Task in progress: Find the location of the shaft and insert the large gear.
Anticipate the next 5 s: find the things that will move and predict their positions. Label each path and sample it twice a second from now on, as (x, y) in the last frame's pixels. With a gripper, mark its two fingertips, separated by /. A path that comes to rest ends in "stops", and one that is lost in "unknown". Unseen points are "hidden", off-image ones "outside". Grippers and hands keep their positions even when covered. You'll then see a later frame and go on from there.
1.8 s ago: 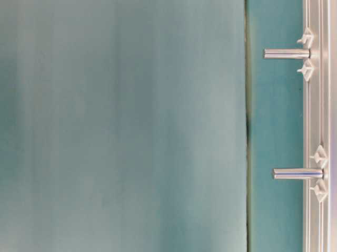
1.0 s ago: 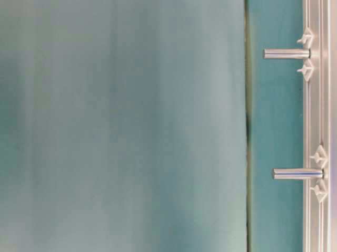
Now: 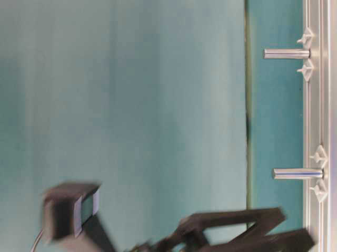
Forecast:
large blue gear: hidden hidden hidden hidden hidden hidden hidden hidden hidden (288, 157) (223, 102)
robot's left gripper: (261, 194)/(288, 220) (331, 163)/outside outside outside outside outside outside outside (336, 153)/outside (223, 129)/(247, 146) (151, 78)/(174, 83)

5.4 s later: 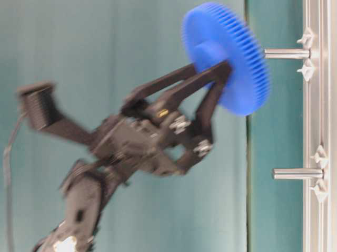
large blue gear: (226, 59) (262, 51) (263, 51) (264, 51) (264, 51) (265, 52) (265, 52) (289, 53) (299, 53) stops
robot's left gripper: (180, 53)/(207, 51) (216, 42)/(247, 39) (223, 34)/(251, 32) (221, 38)/(246, 33) (219, 37)/(243, 30) (222, 43)/(242, 32) (222, 47)/(242, 34) (215, 43)/(237, 27) (216, 44)/(238, 29) (218, 45)/(238, 26) (223, 43)/(241, 20)

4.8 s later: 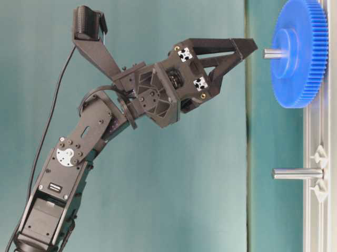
robot's left gripper: (221, 44)/(240, 24) (226, 44)/(240, 17) (208, 51)/(218, 24) (191, 52)/(192, 21) (166, 52)/(160, 21) (137, 92)/(123, 71) (122, 123)/(102, 110) (122, 131)/(102, 121) (122, 131)/(101, 122) (124, 132)/(104, 123) (124, 132)/(104, 123)

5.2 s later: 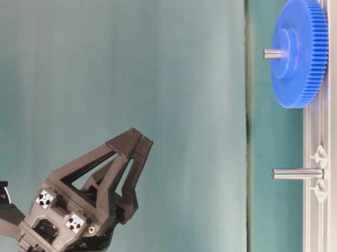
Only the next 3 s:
robot's left gripper: (124, 132)/(104, 123) (124, 132)/(104, 123) (125, 132)/(106, 123) (125, 132)/(106, 123) (127, 131)/(108, 122) (129, 131)/(110, 122) (131, 131)/(112, 122)

